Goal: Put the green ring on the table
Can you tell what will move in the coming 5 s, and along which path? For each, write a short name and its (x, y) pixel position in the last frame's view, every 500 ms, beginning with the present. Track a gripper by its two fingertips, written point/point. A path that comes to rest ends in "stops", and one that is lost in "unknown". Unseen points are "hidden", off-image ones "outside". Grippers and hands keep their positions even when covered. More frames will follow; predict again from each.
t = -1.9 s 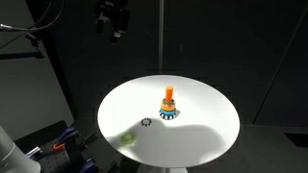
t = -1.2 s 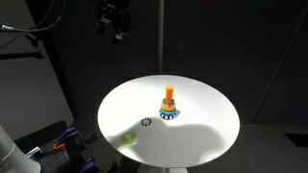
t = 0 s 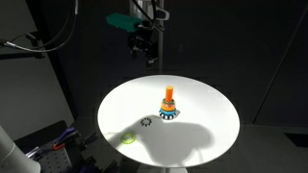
gripper: (147, 68)/(135, 61) (149, 71)/(136, 63) (158, 74)/(145, 67) (166, 87)/(154, 80) (167, 94)/(156, 87) (169, 98)/(158, 91) (170, 102)/(159, 95) (171, 103)/(161, 96) (172, 104)/(163, 97) stops

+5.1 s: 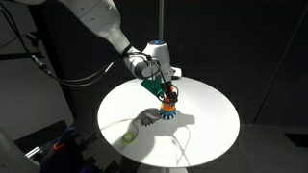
dark green ring: (168, 101) (168, 101) (170, 101) (170, 101) (171, 100) (172, 94) (171, 87) (167, 81) (160, 85) (156, 95) (157, 106)
gripper: (173, 106)/(163, 98) (172, 106)/(163, 99) (171, 106)/(164, 100) (171, 105)/(165, 100) (172, 104)/(165, 99) (174, 99)/(167, 94) (173, 93)/(166, 88) (170, 84)/(163, 80) (161, 89)/(154, 84) (156, 100)/(149, 94) (157, 114)/(150, 107)

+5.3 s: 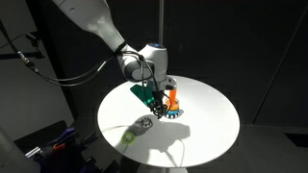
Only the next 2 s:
dark green ring: (157, 112) (156, 128) (155, 136) stops
gripper: (159, 118)/(152, 112) (161, 125)/(150, 116) (157, 120)/(146, 110) (154, 108)/(142, 99) (153, 97)/(141, 89)

